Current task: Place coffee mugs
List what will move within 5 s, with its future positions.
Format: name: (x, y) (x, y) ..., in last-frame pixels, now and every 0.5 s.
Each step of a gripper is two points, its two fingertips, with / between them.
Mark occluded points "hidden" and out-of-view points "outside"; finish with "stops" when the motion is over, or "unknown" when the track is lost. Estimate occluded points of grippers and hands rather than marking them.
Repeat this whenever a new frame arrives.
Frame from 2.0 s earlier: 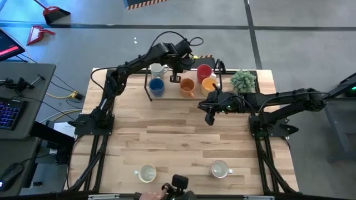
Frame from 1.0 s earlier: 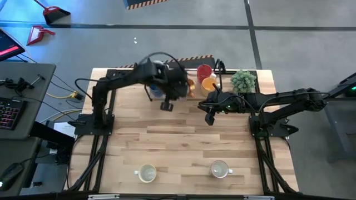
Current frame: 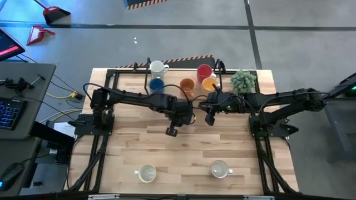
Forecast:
robot's left gripper: (183, 124)/(183, 124) (182, 125)/(182, 126) (184, 121)/(183, 125) (174, 110)/(173, 115) (159, 111)/(159, 116) (153, 109)/(152, 113) (152, 108)/(151, 113) stops
robot's right gripper: (198, 106)/(199, 104) (198, 107)/(199, 104) (199, 107)/(199, 105) (199, 100)/(200, 97) (186, 84)/(187, 80) (173, 77)/(174, 72) (180, 81)/(181, 77) (185, 79)/(186, 75) (186, 82)/(188, 78) (187, 81)/(189, 78) (187, 82)/(187, 81)

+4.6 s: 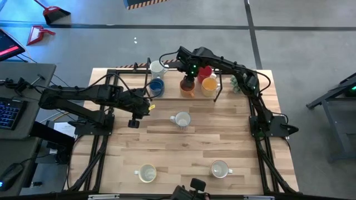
dark orange mug: (187, 88) (185, 87) (183, 84) (184, 77) (185, 70) (186, 74) (188, 74) (189, 74) (189, 74) (189, 74) hidden
robot's right gripper: (187, 82)/(188, 78) (187, 82)/(187, 81) (183, 79)/(183, 79) (182, 72)/(182, 72) (189, 65)/(189, 65) (191, 69)/(191, 69) (191, 68)/(191, 68) (192, 68)/(192, 68) (190, 69)/(192, 67) (190, 65)/(191, 63) (190, 93)/(191, 90)

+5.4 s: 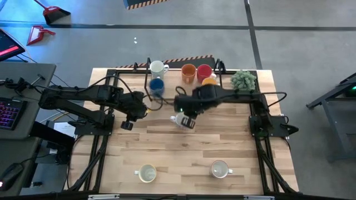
robot's left gripper: (144, 112)/(142, 117) (144, 112)/(142, 116) (143, 111)/(142, 116) (139, 111)/(138, 116) (138, 107)/(137, 112) (138, 107)/(137, 112) (138, 107)/(137, 112) (138, 107)/(137, 112) (138, 107)/(137, 112) (136, 106)/(136, 110) (136, 104)/(135, 109)
robot's right gripper: (188, 112)/(189, 108) (188, 138)/(189, 135) (171, 165)/(172, 161) (159, 169)/(160, 164) (156, 173)/(157, 168) (150, 173)/(152, 167) (151, 169)/(152, 163) (150, 171)/(151, 165) (148, 169)/(149, 163) (159, 154)/(160, 148) (170, 142)/(171, 136)

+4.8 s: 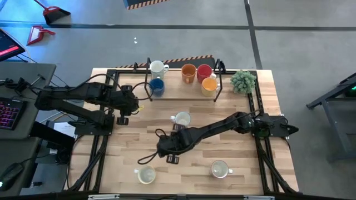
robot's right gripper: (170, 146)/(172, 140) (171, 133)/(173, 127) (172, 121)/(174, 116) (173, 109)/(176, 104) (183, 117)/(186, 112) (183, 123)/(186, 118) (181, 123)/(183, 118) (181, 126)/(184, 121) (181, 124)/(184, 120) (182, 121)/(182, 121) (181, 109)/(181, 109)

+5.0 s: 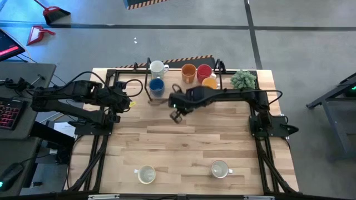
robot's right gripper: (181, 109)/(181, 109) (175, 104)/(175, 104) (172, 95)/(172, 95) (177, 92)/(177, 92) (181, 93)/(181, 93) (185, 93)/(185, 93) (184, 92)/(185, 92) (185, 91)/(185, 91) (186, 93)/(186, 93) stops

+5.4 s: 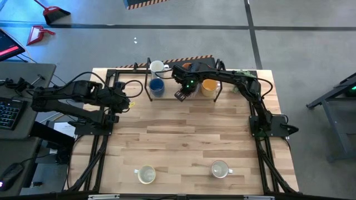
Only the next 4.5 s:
white mug with pink rim: (220, 169) (220, 169) (220, 169) (220, 169) (220, 169) (220, 169) (220, 169) (221, 172) (222, 167) (209, 170)
robot's left gripper: (130, 101)/(129, 106) (130, 101)/(129, 106) (130, 101)/(129, 106) (135, 104)/(134, 109) (153, 111)/(153, 116) (163, 129)/(162, 133) (163, 127)/(162, 132) stops
robot's right gripper: (185, 95)/(186, 93) (184, 94)/(188, 91) (181, 84)/(185, 80) (190, 107)/(193, 102) (201, 131)/(202, 125) (215, 151)/(215, 145) (219, 164)/(219, 160) (221, 166)/(221, 162) (217, 166)/(217, 164) (203, 155)/(203, 155)

